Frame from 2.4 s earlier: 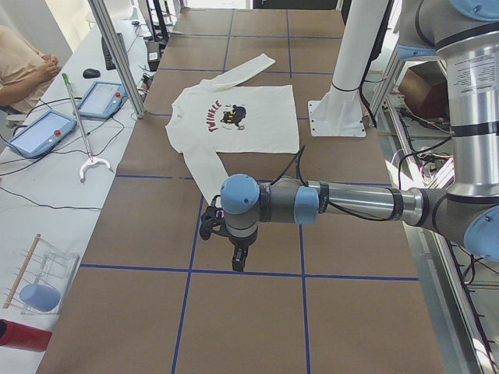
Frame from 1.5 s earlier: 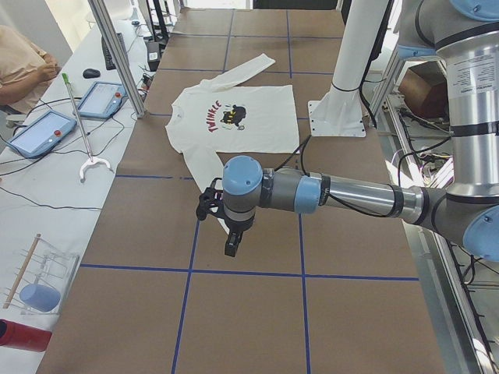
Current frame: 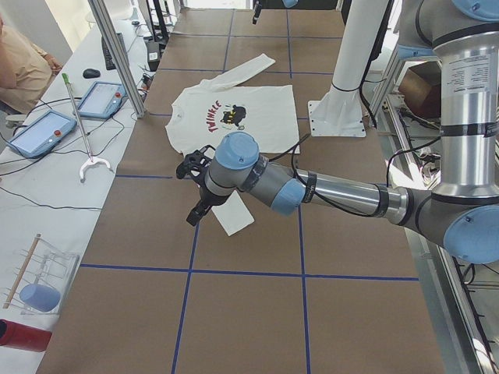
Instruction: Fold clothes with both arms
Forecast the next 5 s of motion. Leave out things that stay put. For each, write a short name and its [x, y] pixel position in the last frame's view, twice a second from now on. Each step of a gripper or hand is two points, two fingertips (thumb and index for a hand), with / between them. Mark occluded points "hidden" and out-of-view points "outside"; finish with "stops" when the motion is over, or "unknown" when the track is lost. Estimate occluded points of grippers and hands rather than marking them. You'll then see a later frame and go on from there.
person's hand: outside outside outside outside [8, 19]/[3, 15] [21, 35]/[20, 34] [35, 51]/[36, 54] [48, 66]/[52, 73] [41, 68]/[45, 74] [34, 70]/[38, 76] [28, 72]/[31, 78]
robot's left gripper: [194, 221]/[213, 201] [194, 223]/[213, 202] [195, 225]/[213, 204] [195, 226]/[213, 205] [195, 227]/[213, 206] [195, 228]/[213, 206] [195, 228]/[214, 207] [195, 228]/[214, 207] [196, 230]/[214, 208] stops
robot's right gripper: [254, 24]/[254, 21] [258, 42]/[258, 39] [261, 52]/[262, 49] [263, 55]/[263, 52] [263, 56]/[263, 54] [262, 55]/[262, 55] [261, 53]/[261, 53] [248, 55]/[248, 55] [228, 59]/[228, 59] [218, 82]/[218, 82] [212, 112]/[212, 112]

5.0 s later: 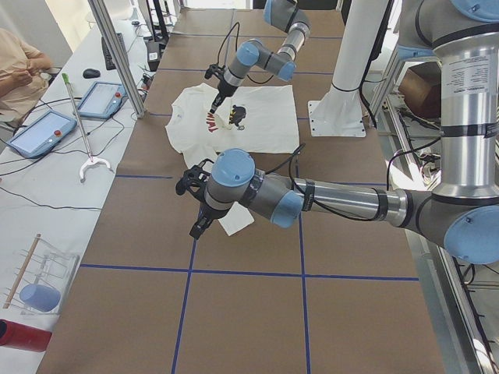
robot's left gripper: [198, 233]/[215, 211] [194, 226]/[212, 205] [179, 203]/[199, 184] [199, 187]/[219, 172] [217, 203]/[235, 190] [240, 218]/[256, 206] [248, 223]/[262, 212] [249, 223]/[258, 215] [246, 224]/[256, 217] [246, 223]/[252, 218] [239, 208]/[239, 208]
robot's right gripper: [212, 112]/[212, 112] [205, 117]/[211, 111] [201, 104]/[210, 94] [207, 69]/[212, 60] [228, 39]/[227, 31] [246, 23]/[244, 17] [248, 19]/[246, 14] stops

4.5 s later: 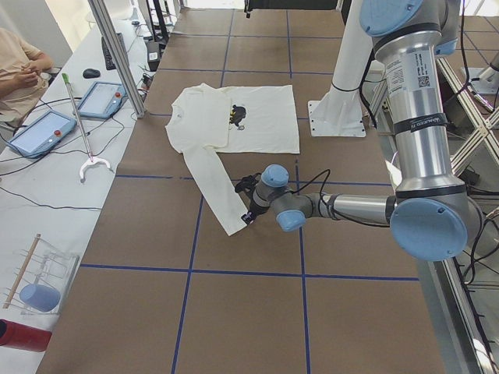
cream long-sleeve shirt: [227, 132] [226, 131] [228, 128] [230, 124] [232, 121] stops
robot's left gripper: [246, 223]/[253, 218] [240, 210]/[241, 210] [211, 182]/[211, 182] [193, 134]/[193, 134] [202, 90]/[202, 89] [214, 86]/[214, 86] [222, 87]/[222, 87] [226, 83]/[227, 79] [227, 82]/[233, 70] [226, 92]/[236, 81] [216, 101]/[228, 91]
robot's right gripper: [248, 19]/[246, 13] [248, 19]/[246, 13] [248, 19]/[246, 13] [248, 19]/[246, 14] [248, 19]/[246, 14] [248, 19]/[246, 14] [248, 19]/[246, 14] [248, 19]/[246, 14] [243, 18]/[241, 13] [233, 24]/[230, 19] [225, 48]/[223, 39]

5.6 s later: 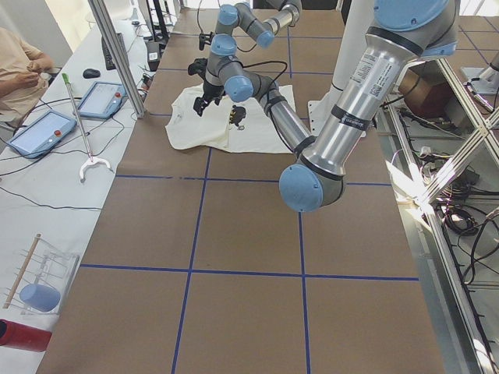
person's hand: [34, 74]/[39, 78] [32, 72]/[36, 76] [29, 70]/[33, 75] [32, 67]/[33, 75] [34, 64]/[32, 75] [34, 64]/[33, 75] [35, 65]/[36, 76] [36, 65]/[40, 77] [37, 65]/[41, 77] [37, 67]/[41, 77] [38, 70]/[42, 78]
robot's left gripper: [200, 115]/[216, 105] [199, 118]/[215, 108] [199, 121]/[214, 110] [199, 122]/[214, 111] [199, 122]/[214, 111] [200, 121]/[215, 109] [202, 120]/[216, 108] [220, 125]/[230, 111] [248, 129]/[253, 113] [280, 142]/[279, 127] [292, 151]/[290, 141]
robot's right gripper: [215, 77]/[215, 66] [213, 92]/[213, 79] [220, 96]/[217, 83] [225, 98]/[221, 85] [224, 95]/[220, 83] [221, 81]/[215, 68] [224, 75]/[218, 62] [240, 65]/[238, 55] [263, 70]/[266, 66] [276, 71]/[280, 68] [276, 71]/[281, 67]

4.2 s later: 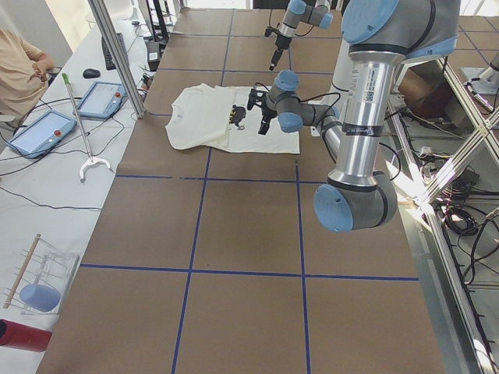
robot's left gripper: [260, 133]/[264, 117] [286, 146]/[285, 134] [293, 153]/[291, 143] [295, 154]/[293, 145] [295, 152]/[294, 148] [295, 153]/[294, 150] [295, 151]/[295, 151] [296, 147]/[295, 146] [296, 142]/[296, 141] stops
robot's right gripper: [271, 70]/[274, 66] [276, 71]/[281, 68] [276, 71]/[281, 67] [276, 71]/[281, 67] [277, 71]/[282, 68] [277, 72]/[282, 68] [277, 72]/[282, 68] [281, 75]/[286, 72] [286, 86]/[291, 82] stops

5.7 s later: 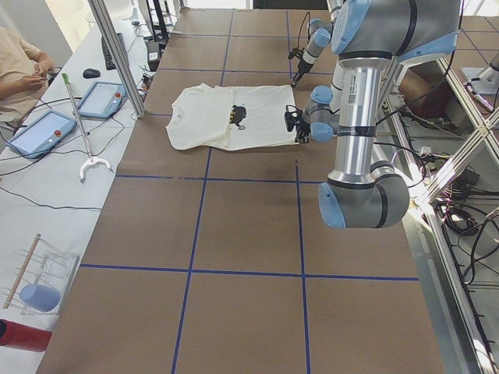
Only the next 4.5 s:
cream long-sleeve shirt: [232, 117] [240, 116] [249, 115] [253, 115] [245, 118] [244, 118] stops
robot's left gripper: [296, 141]/[296, 141] [300, 131]/[300, 131] [316, 98]/[316, 98] [302, 94]/[302, 93] [263, 102]/[263, 101] [240, 113]/[241, 113] [226, 132]/[226, 131] [221, 143]/[221, 143] [220, 144]/[220, 144] [220, 144]/[224, 133]
robot's right gripper: [292, 87]/[292, 87] [293, 79]/[293, 79] [306, 53]/[306, 53] [296, 48]/[296, 48] [271, 49]/[271, 49] [247, 57]/[247, 57] [233, 69]/[233, 69] [230, 76]/[230, 76] [229, 78]/[229, 78] [226, 81]/[231, 75]

